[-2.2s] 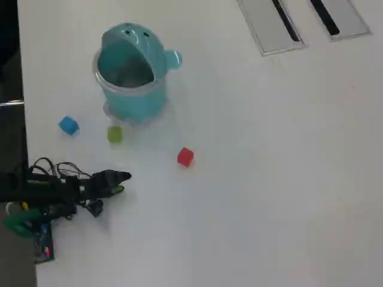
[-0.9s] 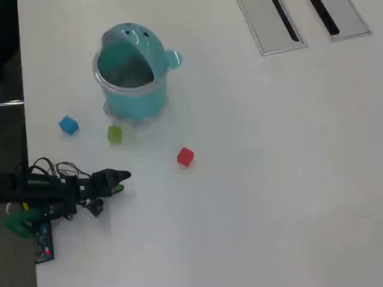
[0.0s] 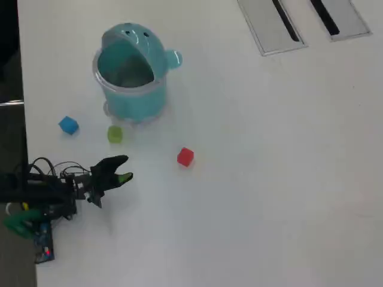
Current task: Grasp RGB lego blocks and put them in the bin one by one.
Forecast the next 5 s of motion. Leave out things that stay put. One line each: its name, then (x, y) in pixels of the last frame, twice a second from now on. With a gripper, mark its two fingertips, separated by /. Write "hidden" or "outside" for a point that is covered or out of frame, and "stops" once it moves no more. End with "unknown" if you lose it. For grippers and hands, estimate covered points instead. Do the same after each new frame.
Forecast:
red block: (186, 157) (186, 157) (186, 157) (186, 157) (186, 157) (186, 157) (188, 158) (193, 163) (178, 144) (142, 115) (133, 100)
gripper: (129, 161)/(131, 171) (125, 152)/(129, 164) (119, 144)/(125, 155) (126, 142)/(133, 152) (148, 140)/(154, 149) (172, 149)/(177, 159) (185, 153)/(189, 162) (195, 159)/(198, 165) (180, 139)/(182, 145) (145, 110)/(150, 115) (111, 78)/(117, 82)

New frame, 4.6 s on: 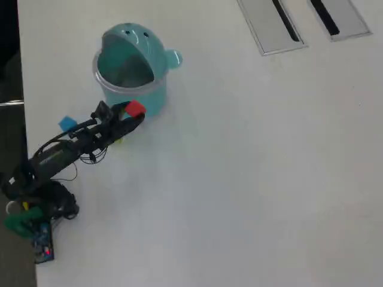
red block: (135, 109) (133, 97) (131, 85) (129, 74) (126, 77) (124, 81) (121, 84) stops
gripper: (137, 104)/(142, 109) (109, 78)/(116, 81) (124, 69)/(130, 72) (126, 65)/(135, 68) (119, 73)/(128, 78) (118, 106)/(126, 111) (101, 124)/(111, 128) (95, 128)/(105, 133) (100, 130)/(109, 135) (104, 130)/(114, 135) (109, 130)/(119, 135)

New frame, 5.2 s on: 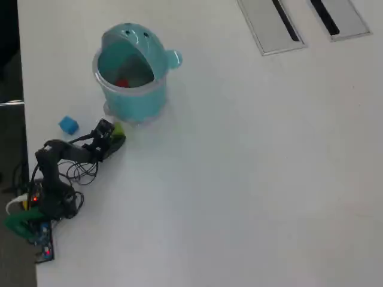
green block: (117, 131) (119, 129) (121, 126) (122, 126) (123, 125) (123, 123) (119, 120) (110, 113) (104, 97) (113, 75) (123, 71)
gripper: (111, 129)/(120, 135) (117, 128)/(123, 131) (116, 121)/(122, 124) (115, 129)/(124, 135) (118, 126)/(126, 131) (122, 124)/(127, 128) (116, 117)/(122, 121) (108, 115)/(114, 119) (101, 93)/(107, 97) (113, 73)/(120, 77) (120, 59)/(126, 62)

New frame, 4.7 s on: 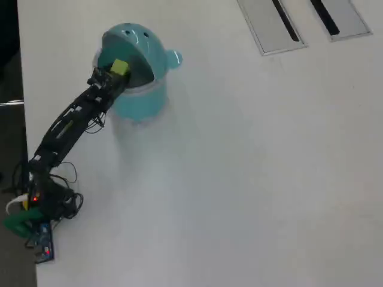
green block: (120, 68) (125, 74) (130, 80) (134, 84) stops
blue block: hidden hidden hidden hidden (69, 125) (69, 125) (69, 124) (68, 124) (69, 121) (75, 95) (80, 70)
gripper: (118, 63)/(125, 67) (115, 56)/(125, 61) (96, 71)/(108, 75) (78, 94)/(90, 96) (63, 114)/(74, 112) (64, 127)/(75, 123) (63, 127)/(74, 123) (68, 127)/(77, 124) (68, 121)/(75, 119) (65, 110)/(71, 108) (72, 64)/(80, 65)

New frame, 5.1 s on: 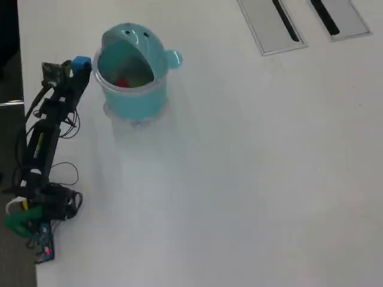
blue block: (81, 65) (109, 61) (133, 70) (147, 80) stops
gripper: (75, 60)/(83, 61) (109, 49)/(115, 50) (117, 49)/(129, 53) (108, 51)/(120, 58) (112, 62)/(123, 74) (122, 86)/(131, 97) (132, 114)/(138, 124) (130, 133)/(135, 141) (130, 152)/(134, 161) (128, 159)/(132, 167) (128, 160)/(131, 169)

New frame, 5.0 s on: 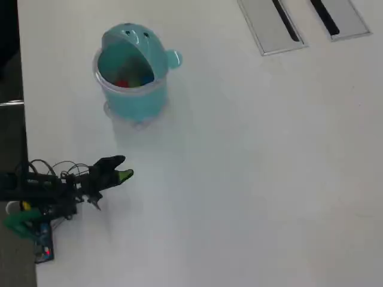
gripper: (128, 160)/(131, 169) (133, 171)/(131, 179) (131, 175)/(127, 184) (131, 176)/(127, 184) stops

